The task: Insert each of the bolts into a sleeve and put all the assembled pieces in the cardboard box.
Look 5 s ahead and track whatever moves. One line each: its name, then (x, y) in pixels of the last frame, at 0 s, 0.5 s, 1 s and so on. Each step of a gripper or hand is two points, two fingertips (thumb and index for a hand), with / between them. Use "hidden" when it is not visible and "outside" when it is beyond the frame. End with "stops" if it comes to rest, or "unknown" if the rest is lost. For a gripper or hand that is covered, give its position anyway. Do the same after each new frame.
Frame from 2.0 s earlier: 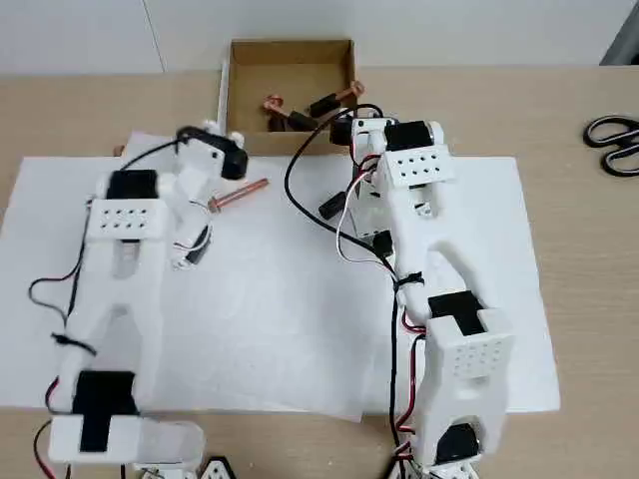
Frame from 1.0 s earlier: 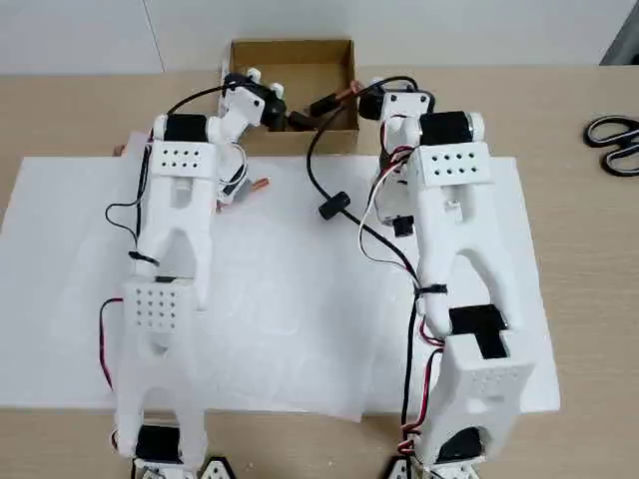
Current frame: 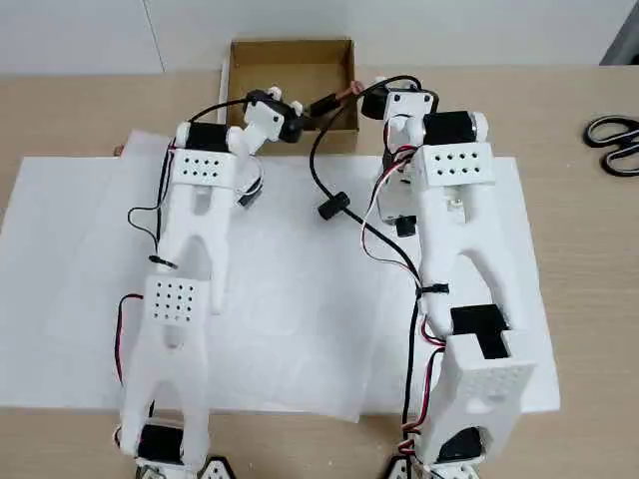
copper bolt: hidden (230, 187) (223, 255) (227, 265) (230, 265) (230, 265) (230, 265) (230, 265) (218, 268) (232, 269) (222, 266)
black sleeve: (333, 206) (333, 206) (333, 206) (333, 206) (333, 206) (333, 206) (333, 206) (333, 206) (316, 219) (323, 222) (323, 221)
thin white paper sheet: (238, 275) (238, 275) (238, 275) (238, 275) (238, 275) (238, 275) (238, 275) (238, 275) (221, 287) (235, 293) (234, 293)
left gripper: (237, 204)/(226, 192) (225, 203)/(216, 190) (214, 266)/(211, 249) (210, 272)/(209, 255) (217, 250)/(195, 239) (236, 222)/(186, 231) (247, 224)/(203, 267) (244, 241)/(210, 281) (220, 260)/(207, 274) (235, 260)/(221, 268) (227, 261)/(213, 265)

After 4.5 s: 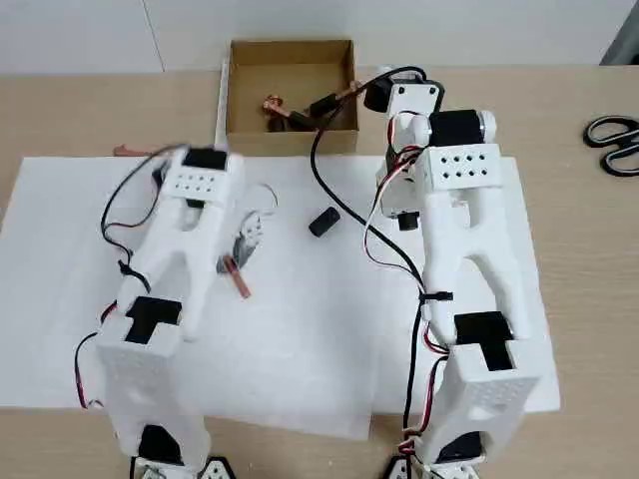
copper bolt: (232, 269) (222, 266) (212, 263) (206, 261) (206, 260) (205, 259) (205, 258) (201, 242) (183, 209) (189, 198) (243, 197)
black sleeve: (407, 218) (410, 216) (414, 215) (415, 215) (415, 215) (415, 215) (415, 215) (417, 212) (430, 208) (446, 208) hidden
left gripper: (235, 260)/(221, 268) (227, 261)/(213, 265) (219, 262)/(205, 261) (215, 260)/(200, 256) (215, 254)/(200, 250) (215, 248)/(200, 244) (215, 246)/(200, 242) (211, 230)/(196, 226) (195, 190)/(176, 188) (200, 172)/(179, 173) (251, 175)/(231, 176)
right gripper: (395, 214)/(419, 211) (398, 212)/(422, 209) (401, 211)/(425, 208) (402, 211)/(427, 208) (402, 211)/(427, 208) (402, 211)/(427, 208) (402, 211)/(427, 208) (404, 208)/(429, 205) (416, 208)/(443, 205) (412, 225)/(441, 221) (365, 257)/(392, 249)

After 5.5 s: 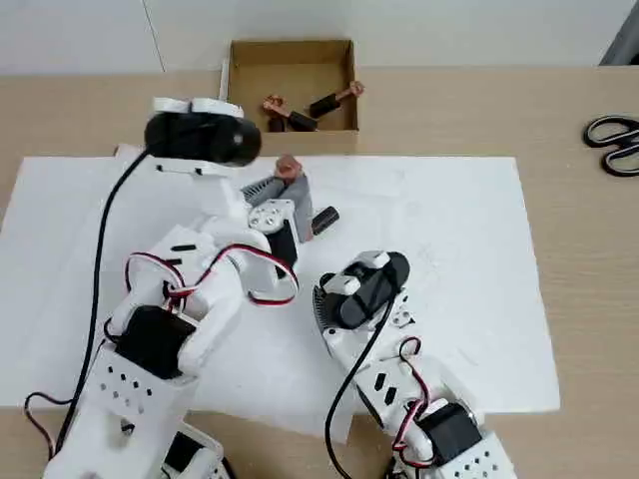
copper bolt: (297, 197) (308, 216) (319, 235) (322, 248) (323, 261) (324, 273) (343, 268) (362, 263) (380, 258) hidden hidden
left gripper: (302, 177)/(284, 179) (315, 197)/(296, 198) (328, 217)/(309, 218) (332, 232)/(313, 231) (333, 245)/(314, 243) (334, 258)/(316, 254) (291, 261)/(253, 259) (248, 264)/(190, 264) (205, 267)/(128, 269) (197, 275)/(118, 277) (181, 276)/(102, 282)
right gripper: (318, 288)/(342, 277) (319, 289)/(344, 278) (320, 290)/(345, 279) (320, 290)/(345, 279) (320, 290)/(345, 279) (319, 289)/(344, 278) (335, 275)/(361, 265) (351, 260)/(377, 252) (367, 245)/(393, 239) (327, 127)/(351, 121) (317, 97)/(339, 92)

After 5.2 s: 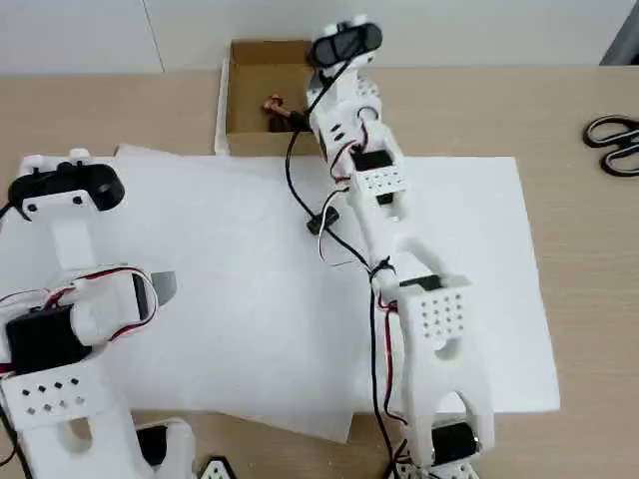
left gripper: (174, 275)/(96, 284) (174, 275)/(96, 284) (172, 271)/(95, 281) (161, 260)/(83, 269) (156, 245)/(84, 255) (167, 247)/(105, 252) (193, 275)/(156, 271) (199, 280)/(170, 274) (199, 278)/(174, 273) stops
right gripper: (316, 95)/(337, 90) (318, 100)/(342, 95) (323, 102)/(355, 95) (352, 131)/(401, 121) (393, 187)/(441, 177) (418, 217)/(451, 213) (413, 246)/(432, 243) (410, 259)/(426, 255) (409, 267)/(424, 263) stops

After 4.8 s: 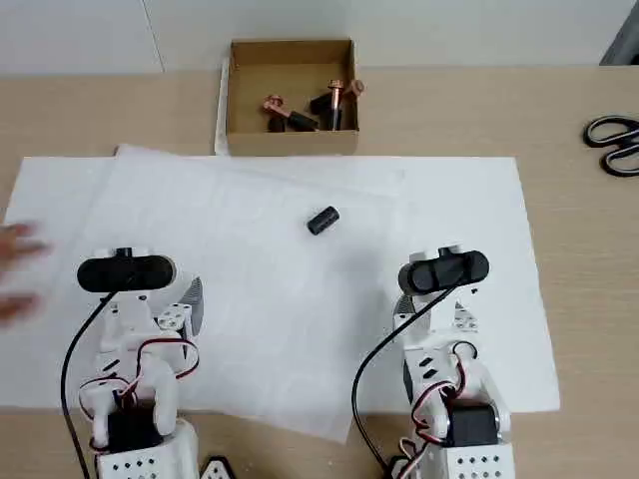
copper bolt: (145, 155) (145, 155) (137, 150) (118, 139) (127, 145) (200, 207) (220, 224) stops
black sleeve: (323, 221) (332, 214) (338, 210) stops
thin white paper sheet: (226, 287) (241, 289) (251, 289) stops
left gripper: (199, 276)/(176, 272) (199, 276)/(176, 272) (202, 277)/(179, 272) (210, 277)/(186, 272) (212, 277)/(188, 272) stops
hand on the left: (36, 300)/(48, 247) (82, 239)/(90, 203) (112, 192)/(115, 169) (116, 168)/(117, 151) (130, 160)/(123, 151) (191, 215)/(182, 200) outside outside outside outside outside

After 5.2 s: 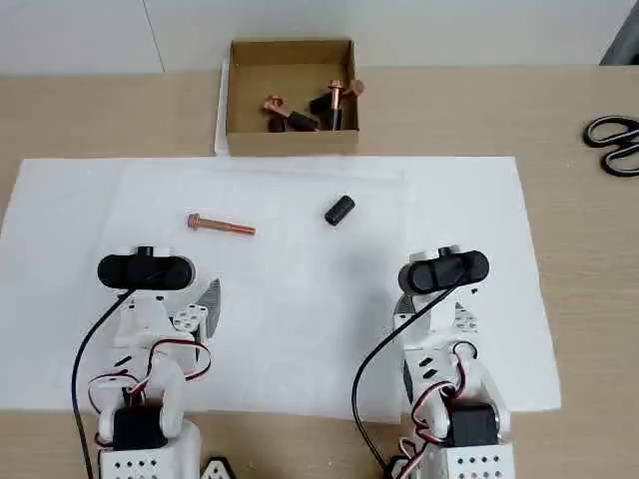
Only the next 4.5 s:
left gripper: (219, 277)/(195, 272) (219, 277)/(195, 272) (220, 277)/(196, 272) (163, 280)/(137, 275) (151, 244)/(112, 241) (165, 223)/(117, 219) (191, 231)/(142, 222) (196, 247)/(146, 236) stops
right gripper: (408, 271)/(422, 267) (408, 271)/(422, 267) (408, 271)/(422, 267) (460, 269)/(479, 267) (457, 245)/(486, 242) (411, 215)/(446, 212) (336, 185)/(369, 184) (329, 200)/(361, 208) (329, 201)/(357, 212) (327, 207)/(352, 210)

